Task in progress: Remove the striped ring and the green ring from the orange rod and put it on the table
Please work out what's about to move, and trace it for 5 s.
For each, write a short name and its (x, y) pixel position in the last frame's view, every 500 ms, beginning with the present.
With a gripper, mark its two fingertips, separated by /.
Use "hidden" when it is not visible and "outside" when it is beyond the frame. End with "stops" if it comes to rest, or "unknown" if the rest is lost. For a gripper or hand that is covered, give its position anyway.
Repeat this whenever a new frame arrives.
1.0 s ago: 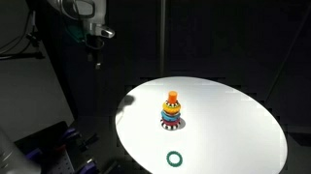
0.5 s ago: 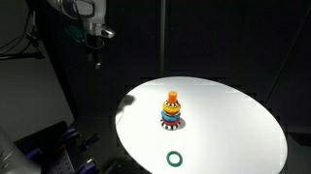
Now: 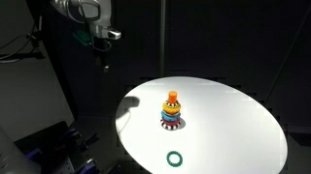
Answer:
gripper: (105, 72)/(98, 65) (123, 75)/(116, 69) (141, 80)/(135, 75) (152, 89)/(148, 83) (159, 96)/(156, 88) (166, 99)/(164, 90) (171, 103)/(168, 93) (172, 105)/(169, 95) (172, 107)/(170, 97) (172, 107)/(170, 99) (173, 102)/(171, 95)

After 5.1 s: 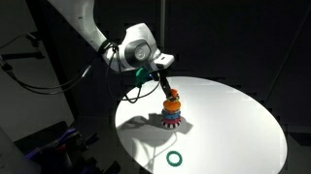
black and white striped ring: (173, 97) (174, 84) (172, 83) (169, 91) (166, 105) (163, 119) (162, 129) (162, 131) (166, 135) stops
light green ring: (173, 99) (174, 86) (172, 85) (169, 93) (166, 107) (164, 121) (162, 131) (162, 134) (159, 136) stops
gripper: (173, 101)/(171, 94) (174, 89)/(172, 83) (173, 85)/(170, 79) (169, 96)/(167, 89) (165, 111)/(164, 103) (162, 124)/(162, 115) (161, 134)/(161, 125) (161, 135)/(160, 127) (161, 135)/(159, 124) (154, 130)/(151, 119) (148, 120)/(143, 110)

